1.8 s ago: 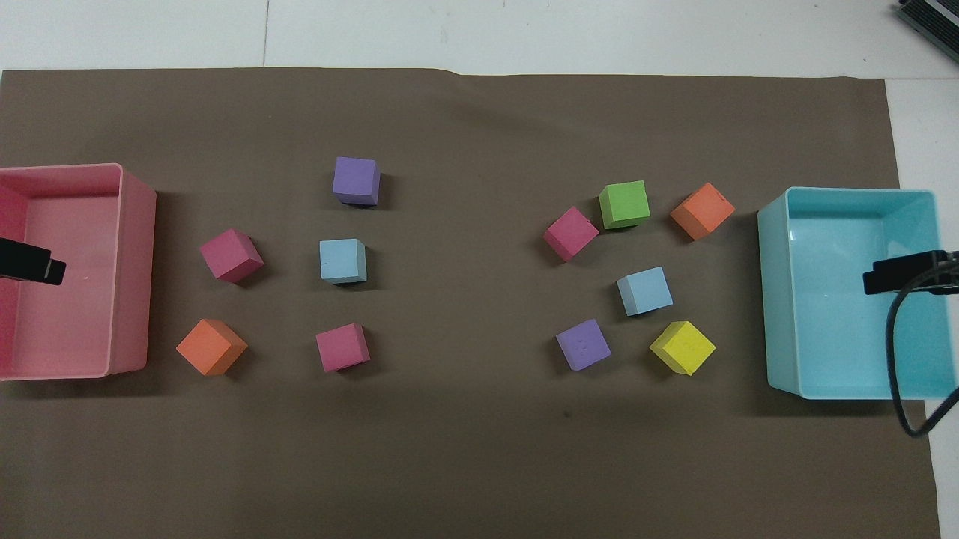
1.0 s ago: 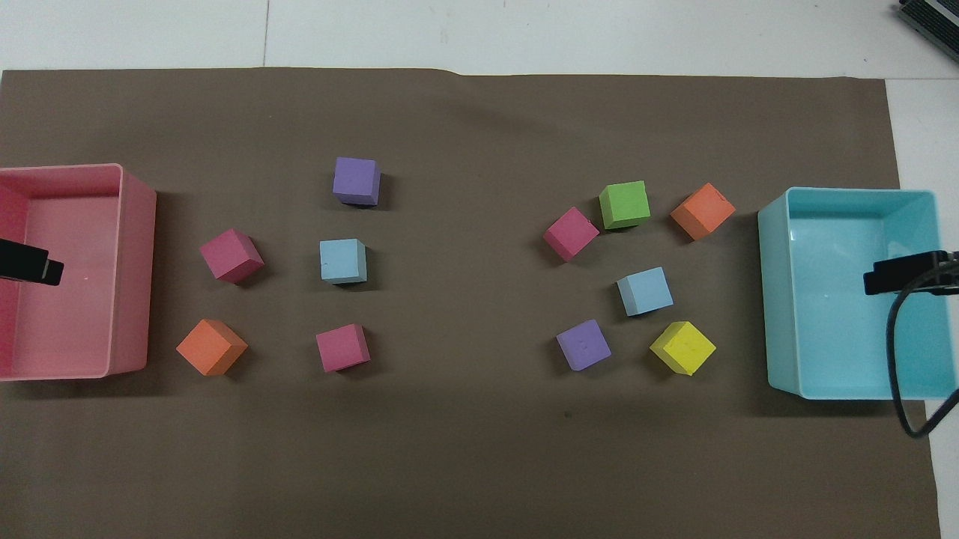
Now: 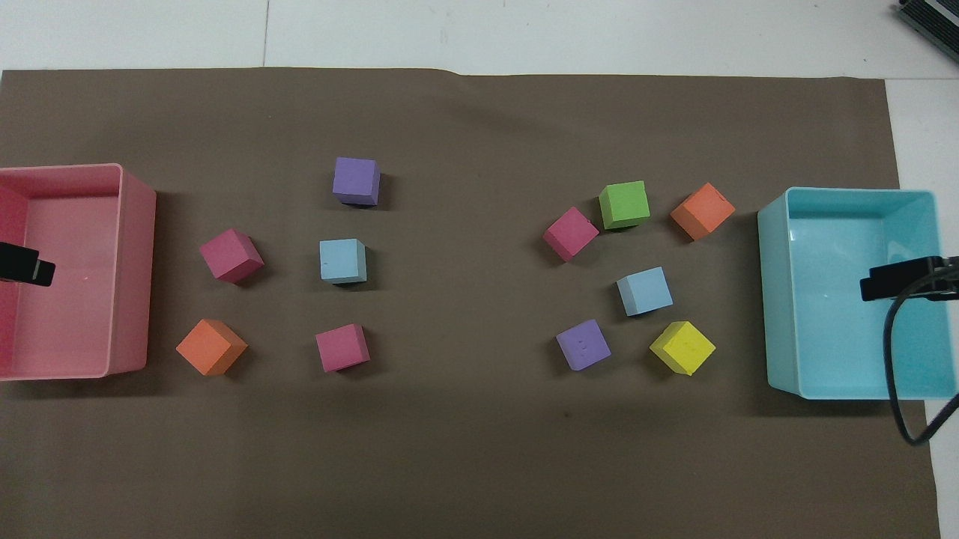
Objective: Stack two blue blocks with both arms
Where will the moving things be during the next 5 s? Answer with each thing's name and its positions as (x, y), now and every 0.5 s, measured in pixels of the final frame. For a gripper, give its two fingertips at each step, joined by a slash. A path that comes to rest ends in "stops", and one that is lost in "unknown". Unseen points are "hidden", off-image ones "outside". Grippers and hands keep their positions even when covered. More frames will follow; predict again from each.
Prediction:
light blue block: (644, 290) (644, 290) (644, 290) (644, 290) (644, 290) (644, 290) (644, 290) (644, 290) (653, 285) (663, 278) (636, 269)
robot's right gripper: (953, 290)/(864, 293) (841, 278)/(766, 283) (738, 261)/(675, 265) (696, 263)/(640, 268) (677, 269)/(624, 275) (672, 280)/(621, 286) (671, 281)/(620, 286) (661, 283)/(631, 286) (665, 274)/(634, 277) (687, 272)/(653, 275) (676, 258)/(640, 262)

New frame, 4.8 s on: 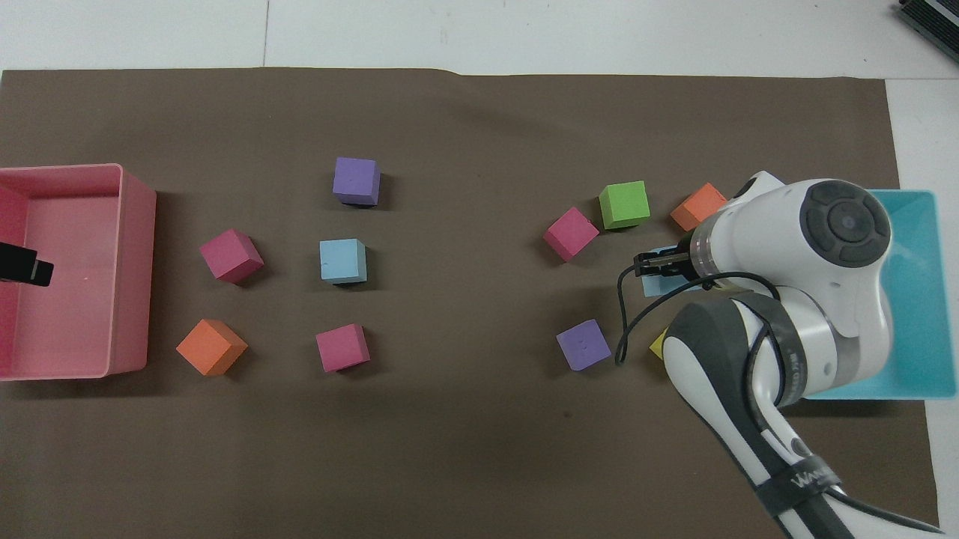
light blue block: (662, 273) (589, 262) (539, 264) (497, 269) (473, 275) hidden hidden hidden hidden (463, 279) (463, 279)
robot's left gripper: (41, 272)/outside (41, 272)/outside (41, 272)/outside (41, 272)/outside (41, 272)/outside (53, 273)/outside (64, 275)/outside (66, 275)/outside (67, 275)/outside (104, 251)/(14, 236) (203, 240)/(124, 228)
robot's right gripper: (688, 267)/(652, 270) (622, 250)/(586, 253) (538, 258)/(503, 258) (501, 263)/(468, 263) (487, 267)/(455, 268) (482, 266)/(450, 267) (482, 270)/(450, 272) (481, 272)/(448, 273) (492, 263)/(439, 266) (531, 244)/(472, 247) (638, 224)/(570, 228)

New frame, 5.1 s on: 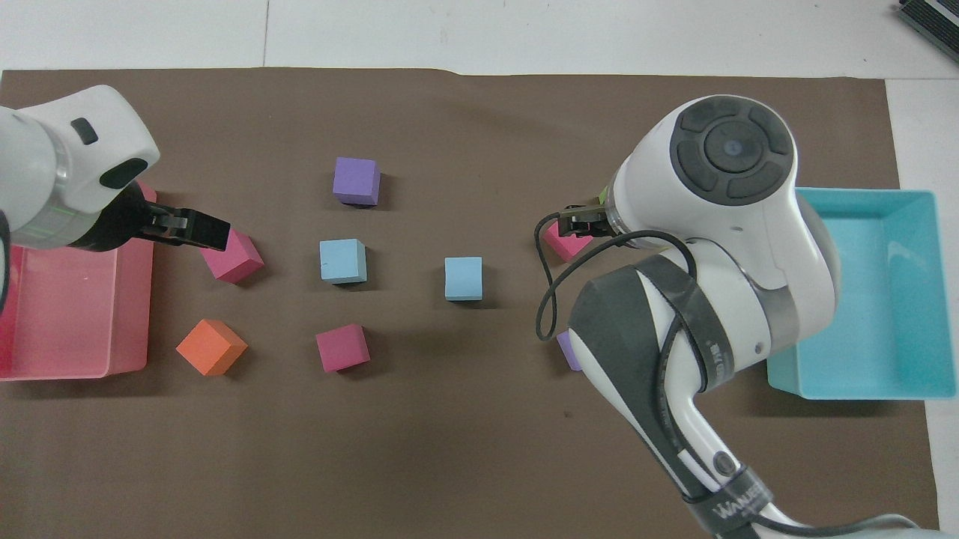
light blue block: (343, 260) (343, 260) (343, 260) (343, 260) (343, 260) (343, 260) (343, 260) (343, 260) (342, 259) (370, 257) (397, 260)
robot's left gripper: (222, 238)/(145, 227) (273, 242)/(203, 234) (327, 240)/(264, 234) (356, 246)/(298, 242) (360, 247)/(305, 247) (363, 248)/(309, 252) (365, 255)/(312, 259) (365, 260)/(316, 263) (357, 259)/(324, 258) (378, 253)/(343, 251) (440, 265)/(403, 264)
robot's right gripper: (652, 222)/(582, 226) (628, 242)/(566, 245) (591, 254)/(539, 250) (569, 270)/(525, 263) (536, 272)/(523, 269) (521, 283)/(521, 283) (514, 286)/(514, 286) stops

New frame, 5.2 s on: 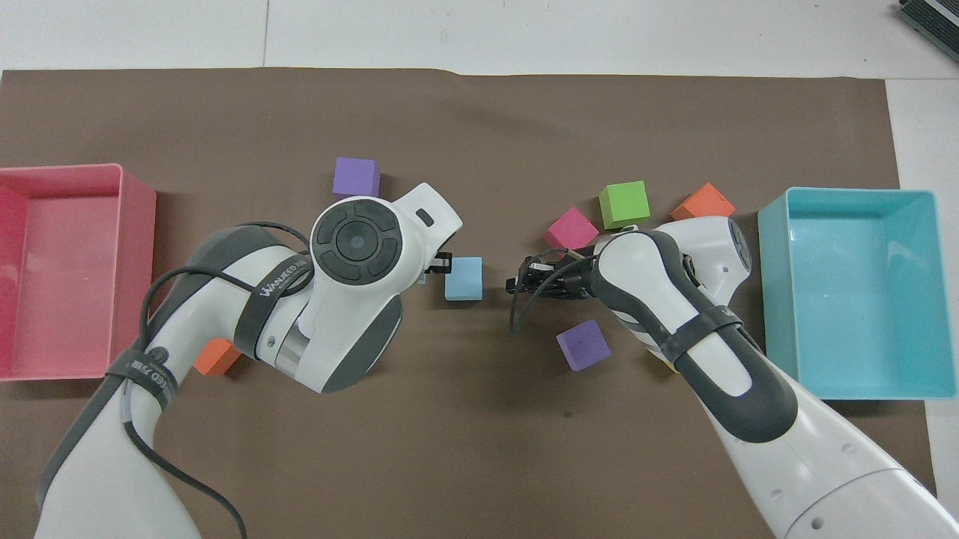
light blue block: (406, 262) hidden hidden hidden hidden hidden hidden hidden hidden hidden (463, 275)
robot's left gripper: (458, 266)/(422, 264) (471, 275)/(436, 274) (475, 272)/(440, 272) (478, 270)/(443, 270) (480, 272)/(446, 272) (480, 274)/(446, 274) (480, 274)/(446, 274) (480, 275)/(446, 275) (481, 275)/(445, 275) (491, 272)/(435, 273) (470, 273)/(407, 273)

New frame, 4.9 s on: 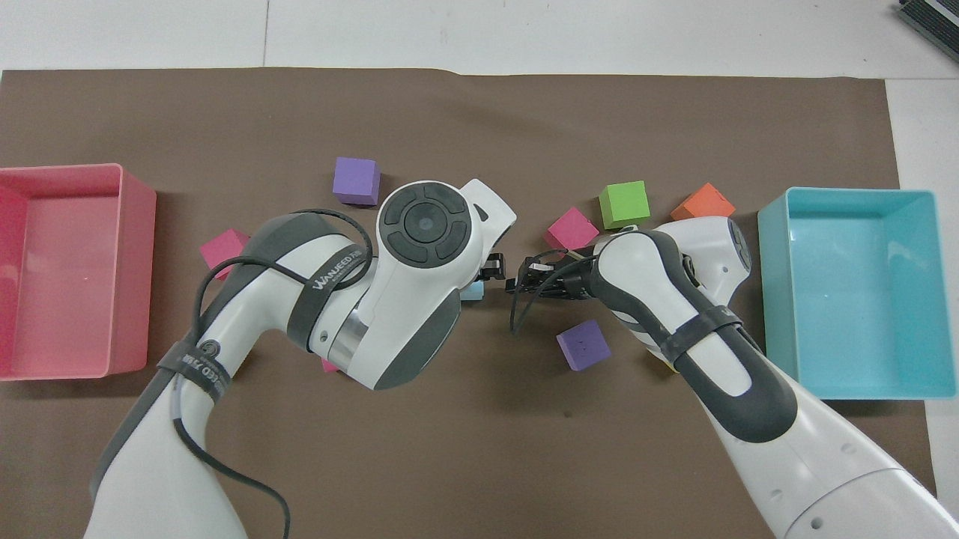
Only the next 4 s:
robot's left gripper: (479, 271)/(419, 272) (402, 272)/(336, 267) (258, 264)/(187, 255) (156, 254)/(81, 243) (62, 278)/outside (31, 294)/outside (33, 285)/outside stops
robot's right gripper: (510, 286)/(510, 286) (511, 281)/(511, 281) (546, 277)/(540, 276) (639, 260)/(610, 259) (731, 239)/(670, 243) (796, 246)/(724, 247) (877, 260)/(794, 257) (923, 271)/(837, 265) (955, 280)/(868, 274)

